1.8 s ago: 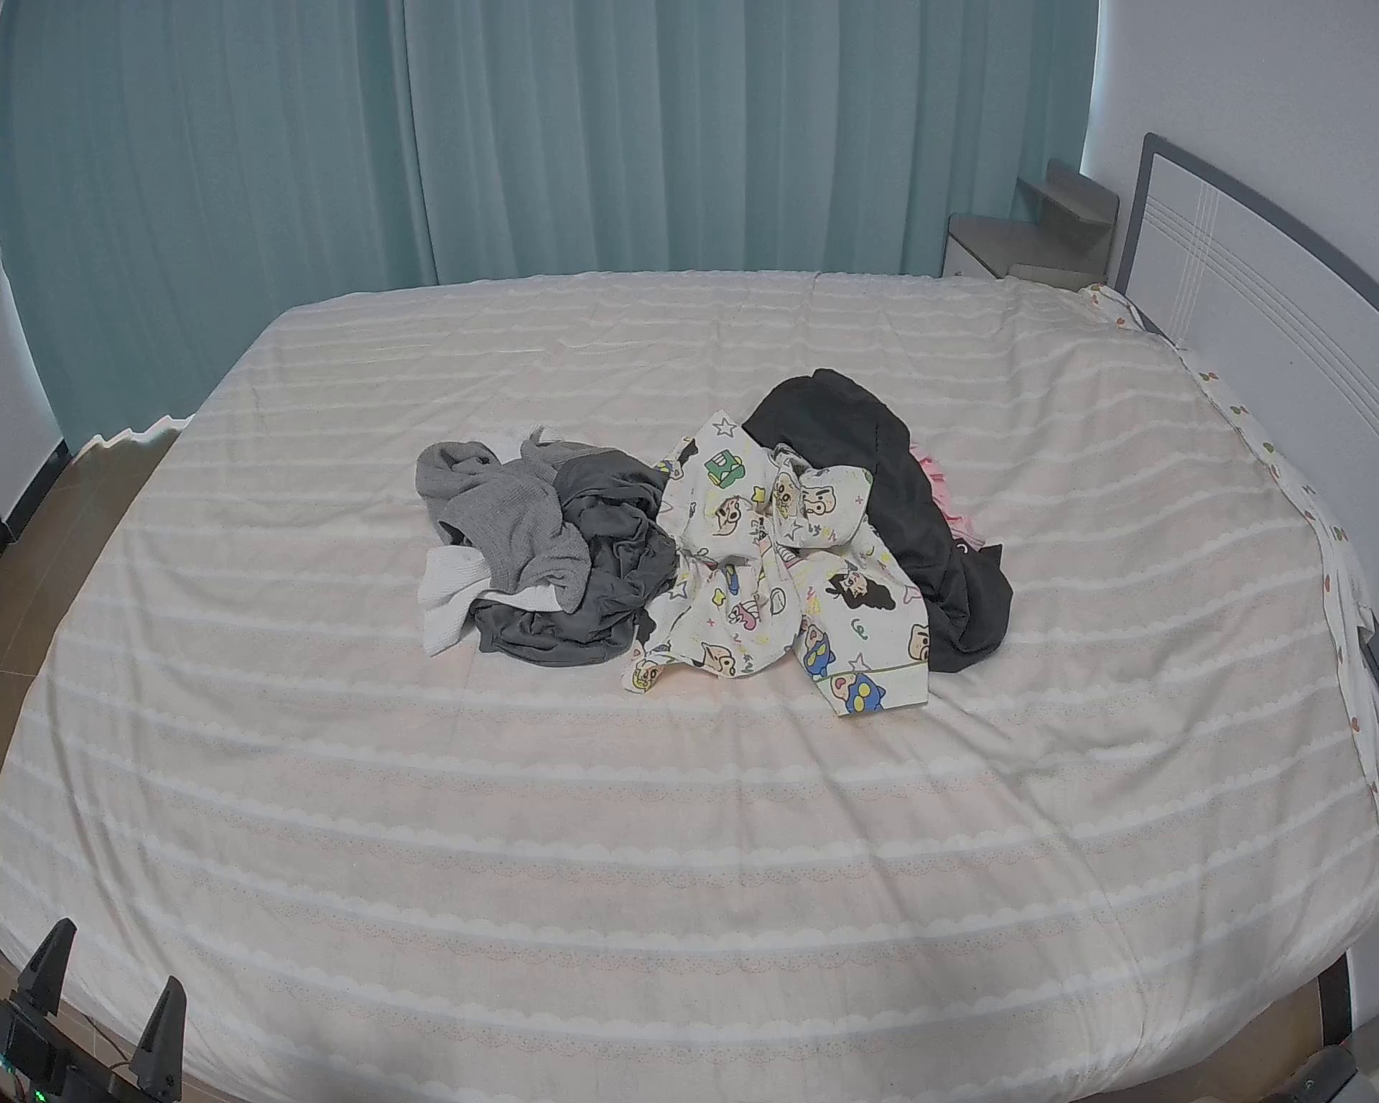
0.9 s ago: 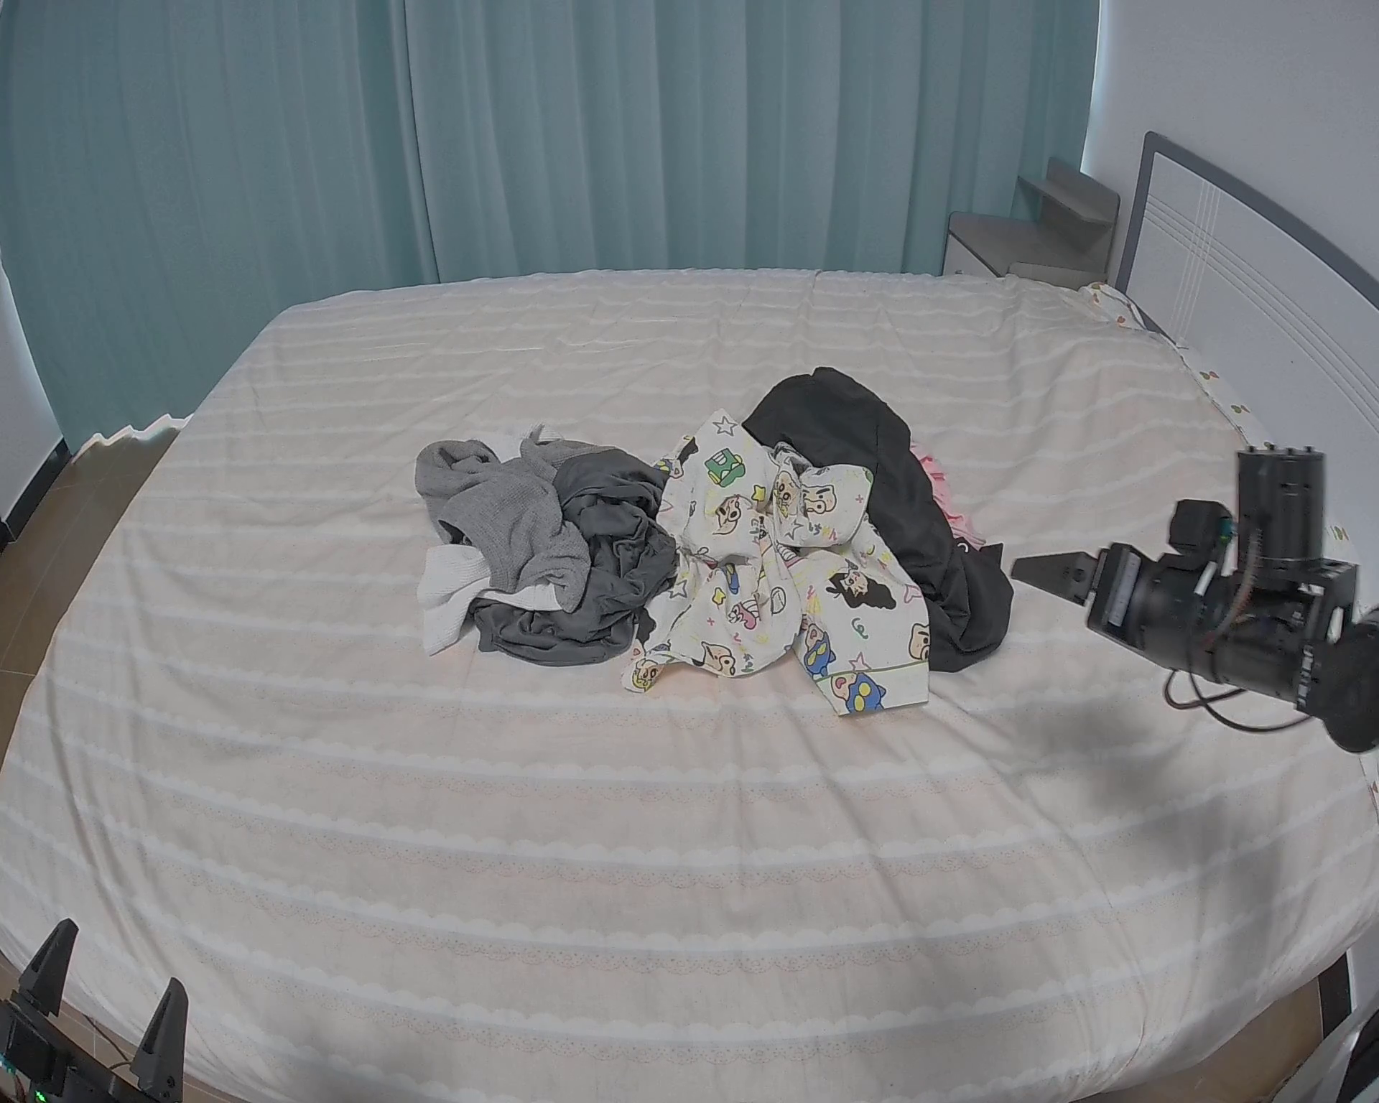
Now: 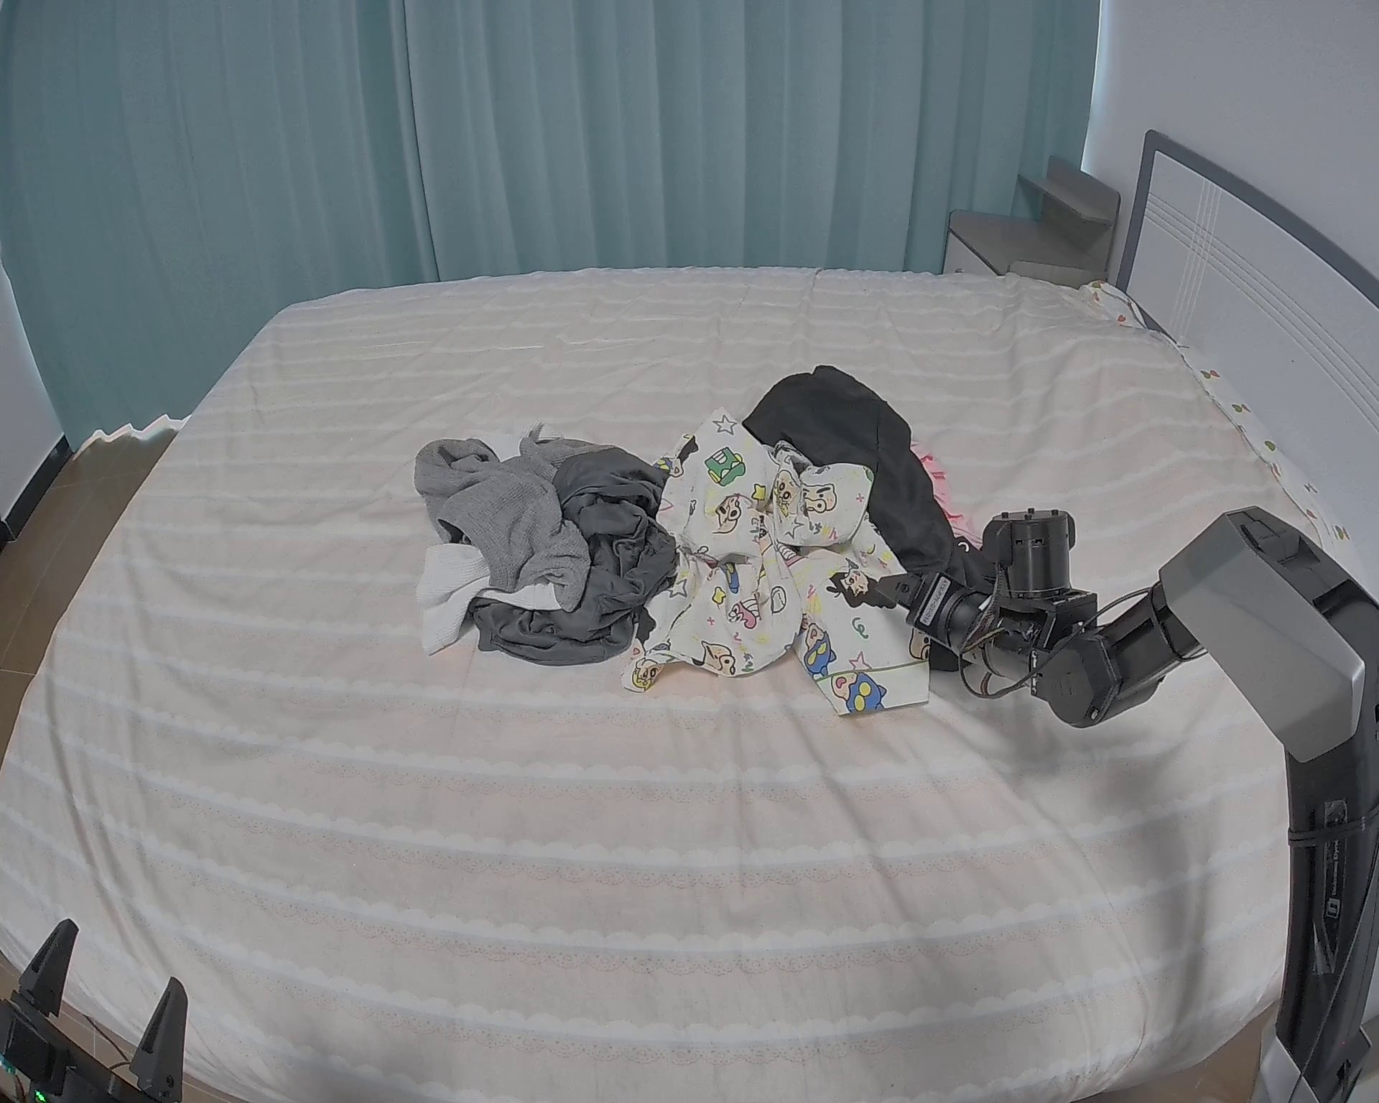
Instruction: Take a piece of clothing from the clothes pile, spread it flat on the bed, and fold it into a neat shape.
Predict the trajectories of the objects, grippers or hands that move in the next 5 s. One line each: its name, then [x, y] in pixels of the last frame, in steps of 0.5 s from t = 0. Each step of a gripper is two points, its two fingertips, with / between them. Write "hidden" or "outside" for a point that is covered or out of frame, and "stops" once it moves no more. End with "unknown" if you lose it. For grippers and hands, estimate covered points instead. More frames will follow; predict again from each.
white cartoon-print pajama shirt: [780, 569] [780, 569] [778, 567] [775, 567] [775, 567] [786, 552] [799, 535] [826, 534] [793, 520] [763, 503] [756, 493]
robot's left gripper: [74, 925]/[173, 980] [75, 925]/[174, 980] [75, 925]/[174, 980] [75, 925]/[174, 980] [75, 925]/[174, 980] [70, 920]/[167, 974] [3, 760]/[70, 869] [254, 826]/[331, 981] [447, 884]/[519, 1039] [515, 794]/[588, 902] [557, 811]/[599, 919]
robot's right gripper: [884, 587]/[954, 629] [865, 640]/[939, 679] [829, 646]/[905, 683] [825, 668]/[874, 687] [853, 674]/[857, 676] [871, 621]/[876, 624] [900, 416]/[905, 421] [883, 117]/[887, 128] [786, 44]/[793, 57] [743, 36]/[751, 50] outside

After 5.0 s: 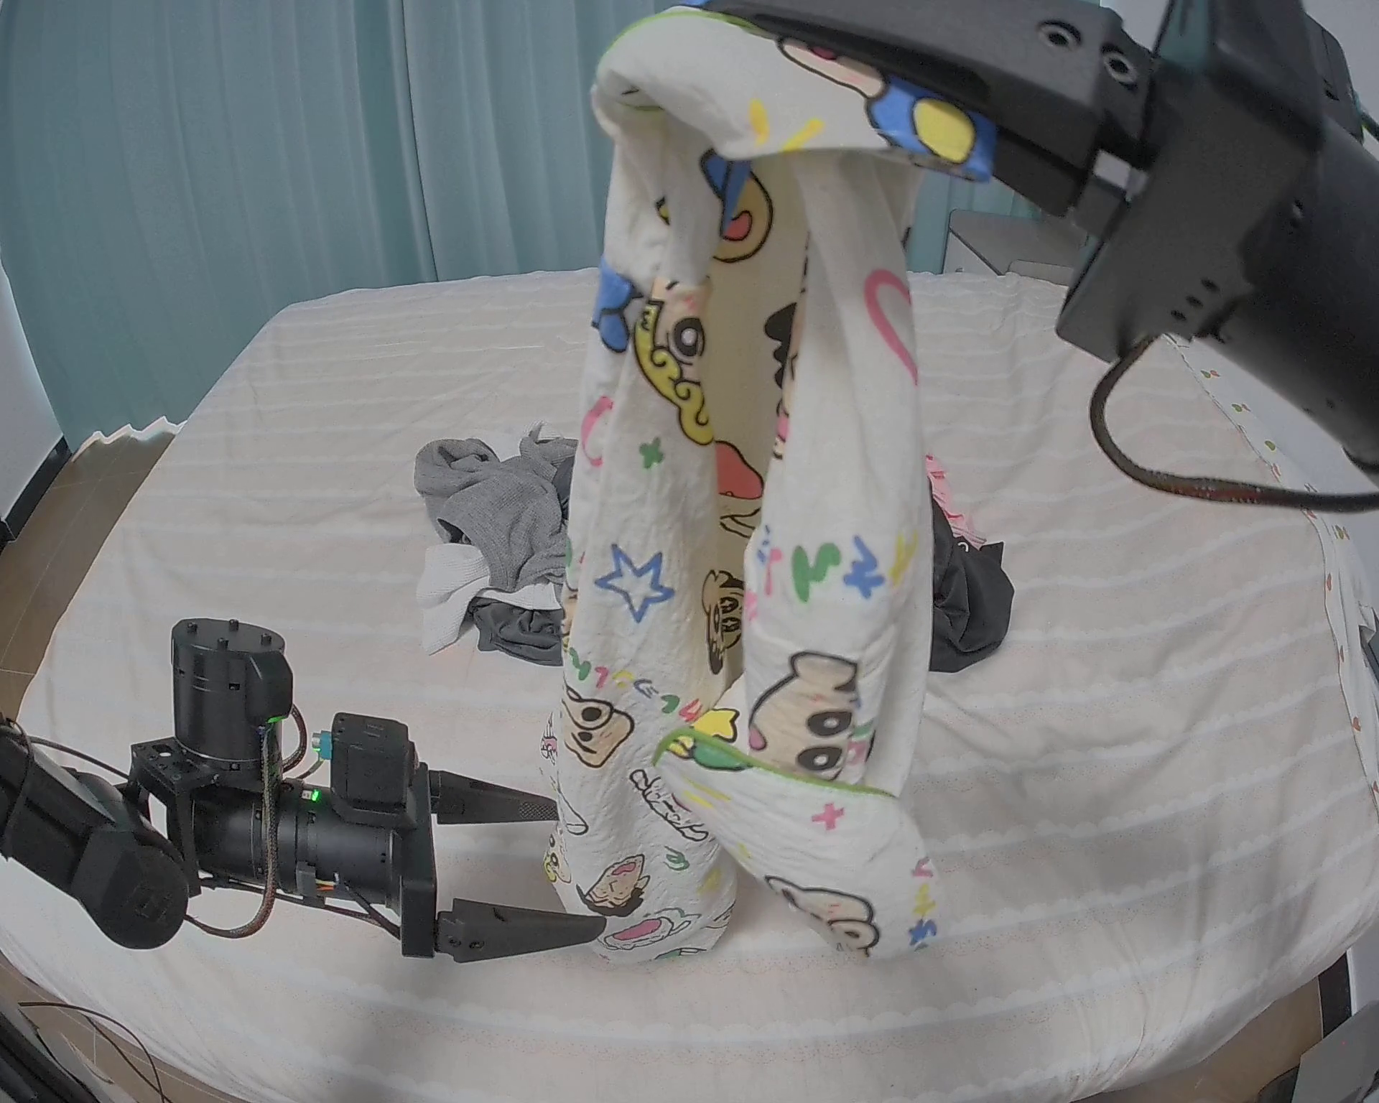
white cartoon-print pajama shirt: [756, 493] [739, 517] [740, 513] [749, 519] [792, 562] [806, 564] [722, 411] [743, 450] [737, 492] [722, 487] [696, 457]
robot's left gripper: [557, 811]/[599, 919] [557, 763]/[601, 850] [605, 853]/[628, 953] [646, 909]/[664, 973] [591, 909]/[593, 914] [372, 575]/[376, 575] [201, 240]/[207, 238] [198, 327]/[203, 326] [183, 347]/[188, 346] [170, 355]/[176, 354] [152, 350]/[157, 349]
robot's right gripper: outside outside outside outside [882, 85]/[886, 100] [1129, 221]/[1130, 229] [1238, 119]/[1239, 127] [1255, 184]/[1255, 191] [1252, 187]/[1251, 195] [1248, 201]/[1247, 209] [1230, 212]/[1230, 220]

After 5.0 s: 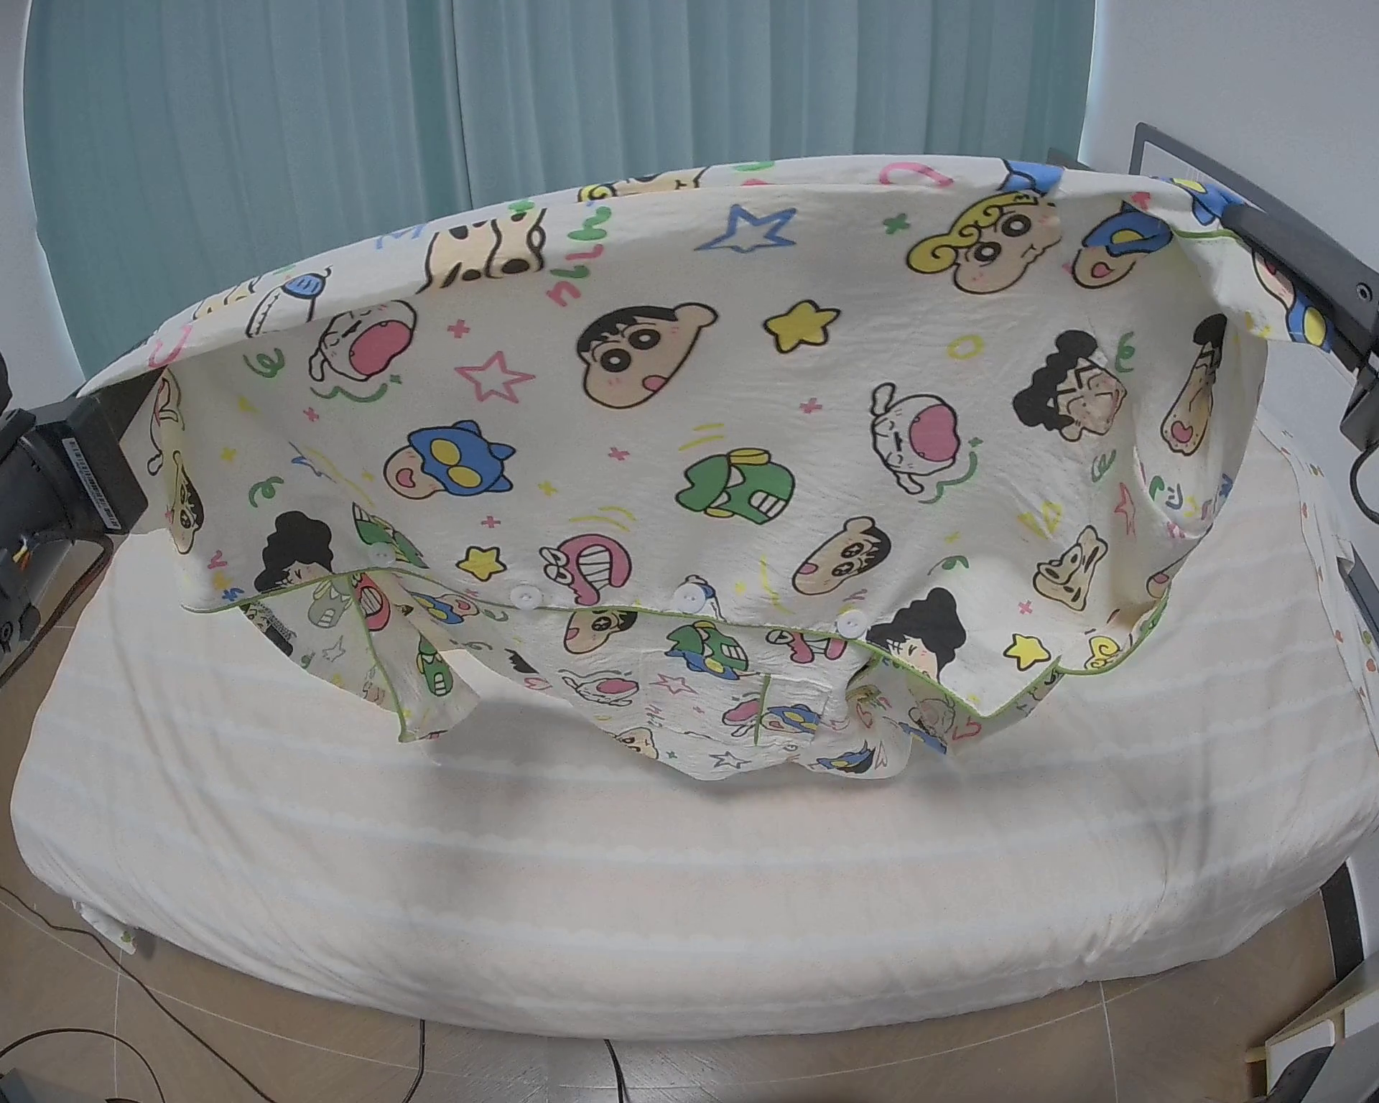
white cartoon-print pajama shirt: [696, 457] [696, 526] [699, 524] [697, 523] [688, 523] [679, 523] [668, 521] [663, 523] [684, 544] [705, 565] [722, 625]
robot's left gripper: [152, 350]/[157, 349] [152, 352]/[157, 351] [161, 358]/[166, 357] [159, 357]/[164, 355] [157, 353]/[162, 351] [146, 353]/[152, 352] [137, 359]/[142, 358] [131, 375]/[136, 374] [113, 378]/[118, 377] [63, 365]/[67, 363] [97, 542]/[102, 542]
robot's right gripper: [1230, 212]/[1230, 220] [1206, 221]/[1206, 229] [1197, 227]/[1197, 235] [1192, 226]/[1192, 234] [1189, 228]/[1189, 235] [1180, 221]/[1180, 229] [1168, 223]/[1168, 230] [1169, 226]/[1168, 233] [1222, 217]/[1220, 224] [1329, 180]/[1325, 187] [1296, 261]/[1292, 268]

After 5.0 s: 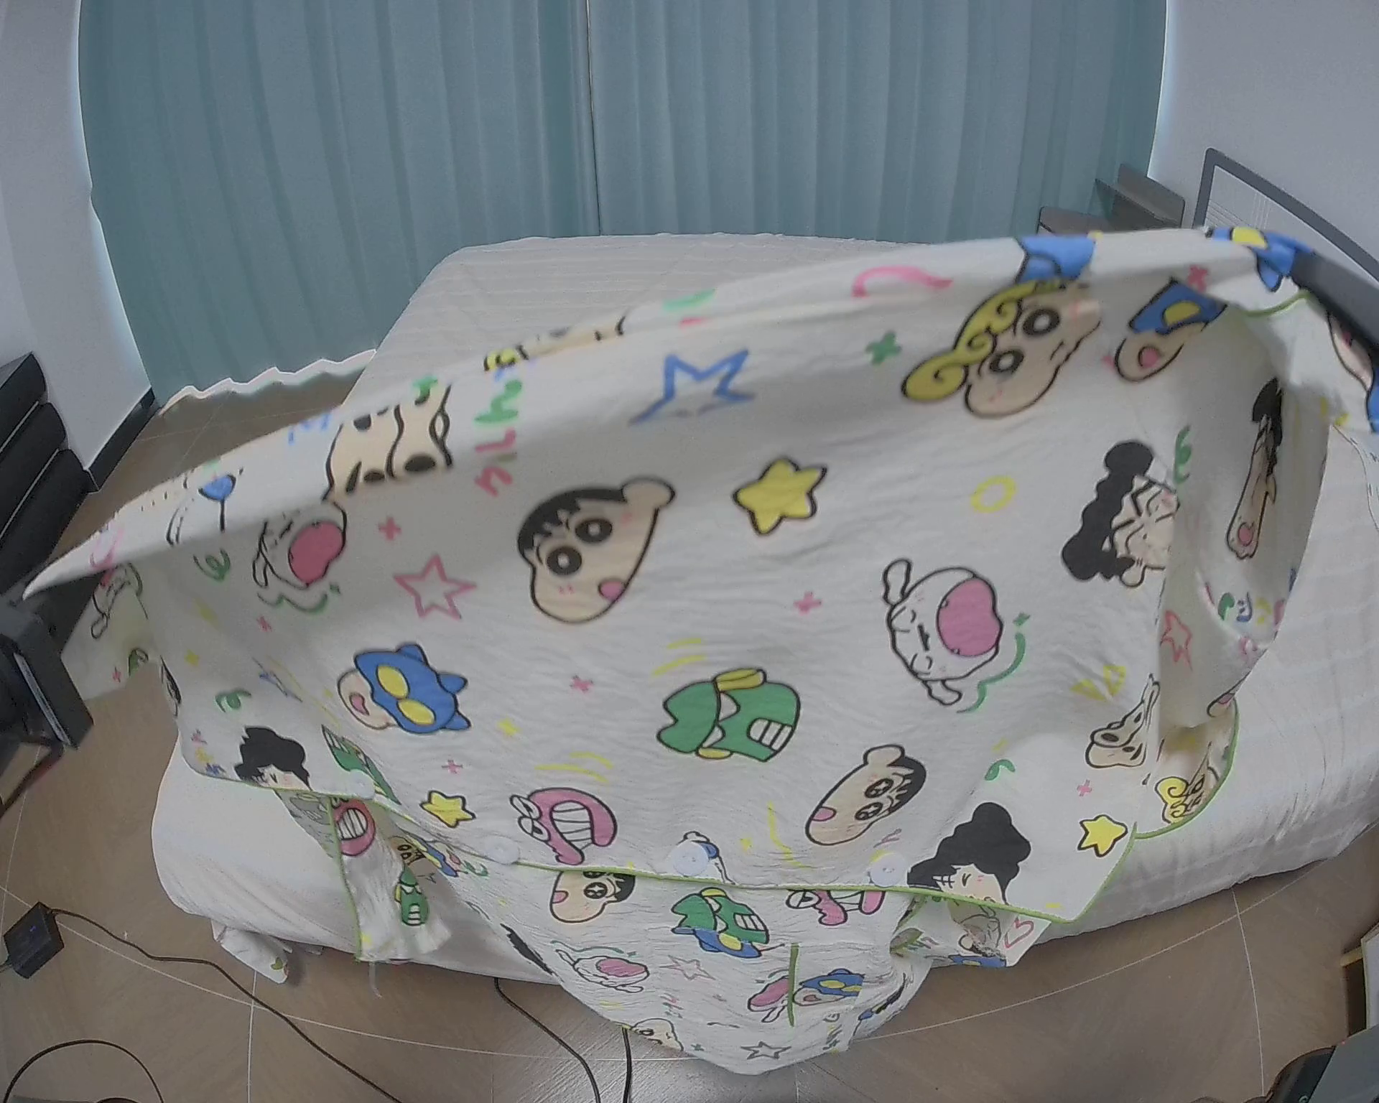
white cartoon-print pajama shirt: [722, 625] [659, 743] [657, 758] [657, 770] [657, 782] [657, 792] [657, 802] stops
robot's left gripper: [97, 542]/[102, 542] [148, 659]/[153, 661] [220, 585]/[225, 586] [295, 564]/[300, 564] [337, 568]/[341, 567] [361, 582]/[391, 576] [320, 566]/[404, 541] [287, 575]/[370, 552] [285, 710]/[358, 668] [283, 763]/[330, 687] [284, 771]/[332, 695]
robot's right gripper: [1296, 261]/[1292, 268] [1136, 484]/[1137, 487] [1057, 473]/[1060, 477] [972, 466]/[976, 469] [896, 488]/[900, 490] [851, 524]/[878, 537] [858, 470]/[907, 534] [908, 594]/[961, 653] [941, 750]/[989, 782] [916, 830]/[966, 851] [906, 835]/[940, 848]

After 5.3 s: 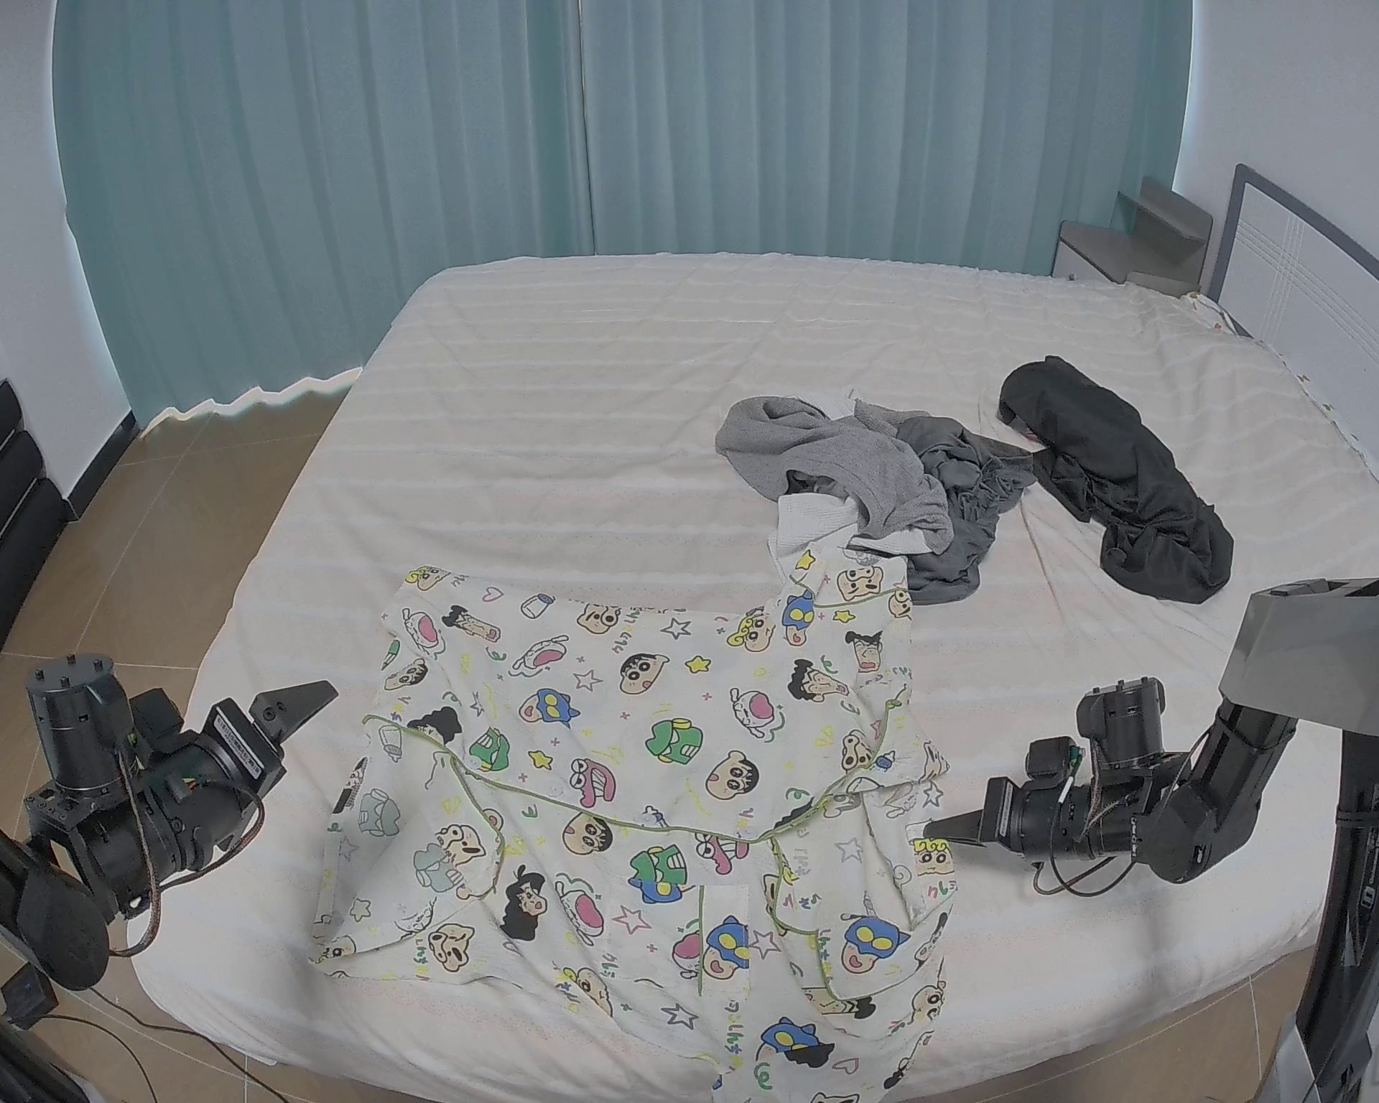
white cartoon-print pajama shirt: [657, 808] [670, 808] [693, 804] [717, 800] stops
robot's left gripper: [281, 766]/[328, 691] [277, 766]/[325, 691] [278, 769]/[327, 695] [322, 819]/[385, 761] [425, 846]/[521, 813] [484, 839]/[600, 830] [490, 846]/[603, 855] [516, 851]/[539, 854] [467, 808]/[472, 809] [406, 761]/[411, 761] [340, 771]/[438, 774]
robot's right gripper: [926, 830]/[929, 831] [997, 773]/[999, 774] [1055, 756]/[1057, 758] [1081, 735]/[1083, 737] [1064, 720]/[1107, 758] [1070, 724]/[1105, 761] [1065, 741]/[1100, 777] stops

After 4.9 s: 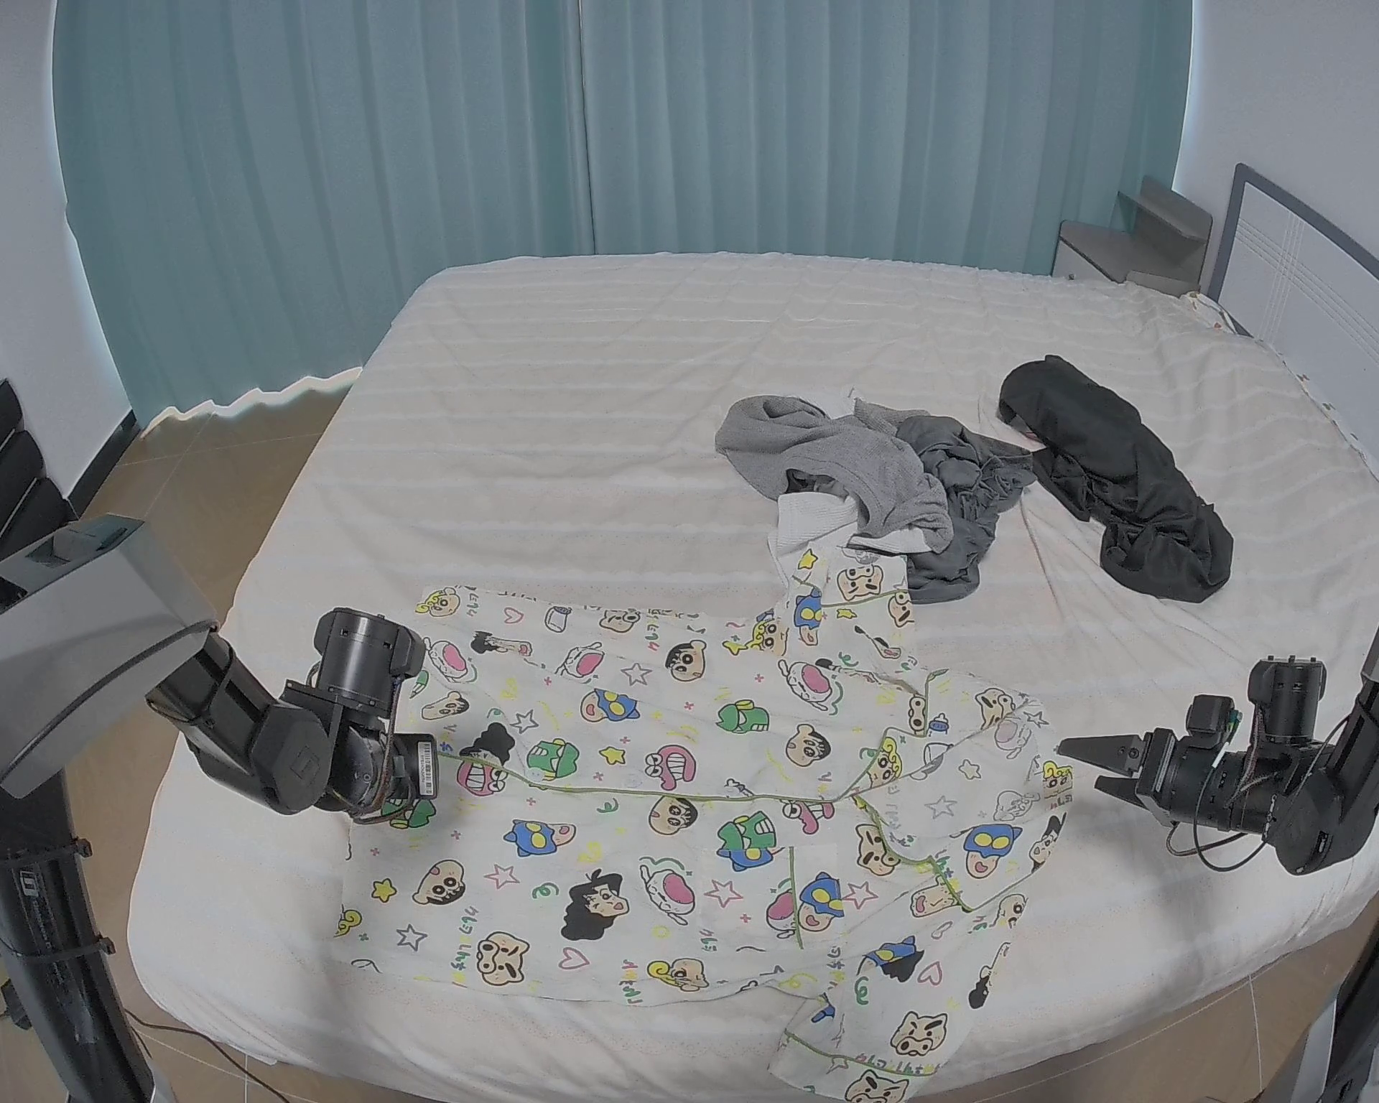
white cartoon-print pajama shirt: [715, 799] [715, 799] [715, 799] [715, 787] [714, 757] [713, 726] stops
robot's left gripper: [355, 763]/[425, 766] [341, 776]/[439, 765] [310, 888]/[409, 873] [327, 958]/[418, 926] [330, 978]/[420, 943] [325, 944]/[410, 899] [352, 863]/[429, 812] [379, 855]/[425, 825] [379, 847]/[383, 844] [364, 846]/[369, 844] [363, 850]/[367, 848]
robot's right gripper: [1064, 747]/[1099, 782] [1067, 740]/[1101, 775] [1043, 758]/[1081, 787] [1028, 822]/[1070, 844] [1026, 839]/[1069, 860] [1026, 839]/[1068, 856] [1016, 843]/[1059, 858] [1005, 853]/[1050, 868] [941, 889]/[1000, 898] [886, 917]/[952, 922] [901, 924]/[916, 925]

